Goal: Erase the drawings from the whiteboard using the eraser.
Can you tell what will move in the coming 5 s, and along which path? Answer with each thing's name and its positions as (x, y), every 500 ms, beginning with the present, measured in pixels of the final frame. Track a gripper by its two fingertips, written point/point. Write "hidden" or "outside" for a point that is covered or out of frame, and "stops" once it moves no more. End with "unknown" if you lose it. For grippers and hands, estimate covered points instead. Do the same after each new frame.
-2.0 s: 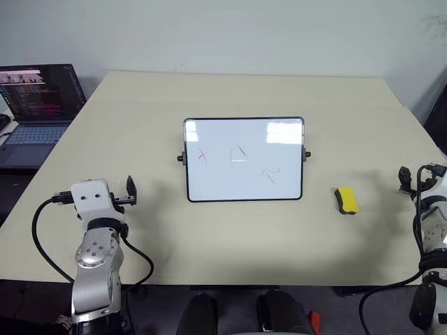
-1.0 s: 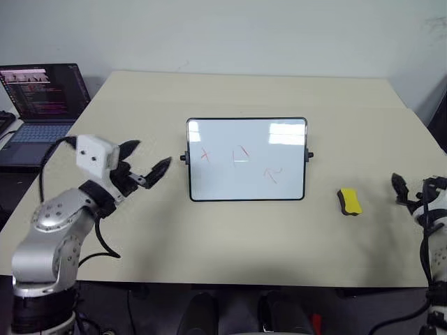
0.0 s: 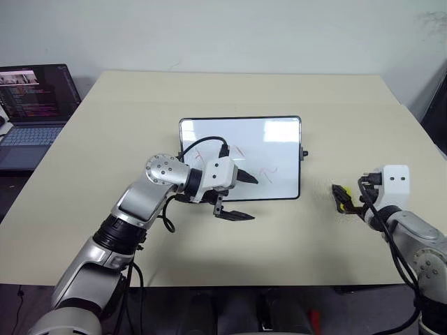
yellow and black eraser: (346, 200) (345, 200) (341, 198) (338, 197) (338, 197) (338, 195) (337, 195) (338, 184) (253, 161) (220, 154) (205, 160)
left gripper: (258, 182)/(255, 218) (268, 180)/(266, 217) (271, 176)/(270, 213) (266, 177)/(267, 212) (262, 176)/(264, 211) (260, 175)/(263, 210) (260, 175)/(263, 209) (221, 168)/(235, 198) (181, 164)/(201, 186) (163, 168)/(184, 189) (163, 173)/(184, 193)
right gripper: (332, 184)/(367, 181) (329, 191)/(361, 186) (330, 195)/(354, 189) (329, 196)/(347, 191) (325, 192)/(346, 188) (323, 190)/(345, 186) (326, 189)/(345, 186) (324, 177)/(342, 172) (241, 162)/(253, 150) (210, 158)/(216, 144) (196, 166)/(196, 150)

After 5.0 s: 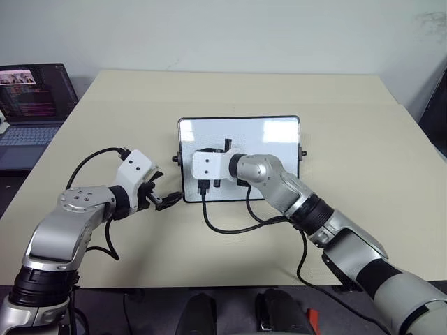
yellow and black eraser: (205, 160) (200, 141) (200, 151) (205, 163) (208, 151) (212, 165) (224, 169) (236, 172) (247, 174) (258, 175) (277, 191)
left gripper: (163, 173)/(184, 193) (167, 173)/(188, 193) (170, 174)/(191, 194) (173, 175)/(193, 195) (173, 175)/(193, 195) (175, 176)/(195, 196) (178, 178)/(197, 199) (182, 180)/(200, 202) (187, 179)/(205, 201) (191, 178)/(208, 201) (196, 177)/(213, 200)
right gripper: (196, 166)/(196, 150) (191, 147)/(193, 132) (191, 158)/(193, 144) (196, 170)/(196, 156) (199, 157)/(200, 143) (203, 171)/(204, 157) (214, 174)/(217, 160) (225, 177)/(230, 163) (237, 179)/(243, 165) (246, 178)/(254, 165) (263, 194)/(273, 182)

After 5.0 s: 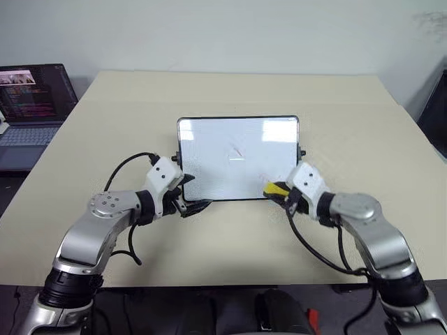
yellow and black eraser: (277, 191) (281, 188) (265, 166) (238, 152) (234, 163) (234, 168) (242, 133) (247, 156) (240, 144) (249, 151) (247, 154)
left gripper: (196, 177)/(213, 200) (195, 173)/(215, 193) (196, 170)/(216, 189) (197, 170)/(218, 189) (198, 172)/(218, 191) (199, 174)/(219, 193) (201, 177)/(221, 196) (203, 172)/(223, 192) stops
right gripper: (263, 194)/(273, 182) (266, 187)/(279, 178) (251, 164)/(262, 154) (229, 155)/(233, 142) (226, 168)/(226, 154) (227, 174)/(226, 160) (234, 136)/(237, 122) (239, 162)/(240, 147) (232, 148)/(234, 134) (241, 156)/(243, 142) (239, 159)/(241, 145)

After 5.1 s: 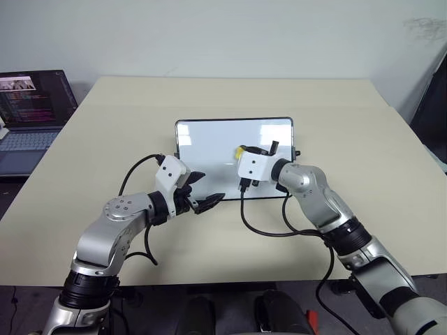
yellow and black eraser: (247, 155) (258, 144) (280, 154) (292, 189) (272, 180) (262, 179) (268, 170) (268, 176) (270, 181) (277, 172) (277, 162)
left gripper: (206, 174)/(226, 193) (208, 175)/(227, 195) (212, 177)/(230, 198) (218, 179)/(234, 203) (219, 178)/(234, 202) (220, 181)/(235, 205) stops
right gripper: (238, 159)/(241, 145) (248, 145)/(257, 134) (266, 151)/(281, 143) (280, 188)/(291, 178) (263, 181)/(271, 169) (255, 182)/(261, 170) (261, 172)/(268, 160) (260, 179)/(267, 167) (262, 185)/(269, 172) (270, 175)/(278, 162) (270, 165)/(279, 152)

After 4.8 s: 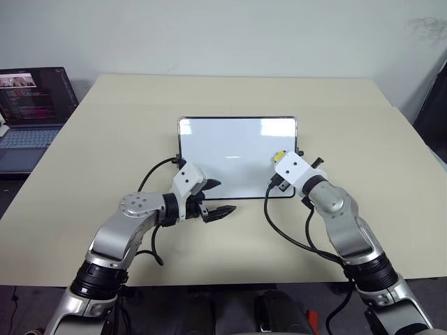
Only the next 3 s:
yellow and black eraser: (283, 161) (269, 165) (266, 169) (270, 185) (299, 190) (327, 196) (342, 200)
left gripper: (221, 183)/(236, 207) (222, 183)/(237, 207) (223, 184)/(237, 207) (223, 184)/(237, 207) (259, 182)/(268, 211) (296, 180)/(299, 215) (316, 184)/(315, 223)
right gripper: (275, 163)/(284, 151) (262, 167)/(270, 155) (258, 171)/(266, 159) (263, 188)/(269, 176) (289, 189)/(300, 180) (316, 191)/(330, 184) (330, 193)/(351, 186)

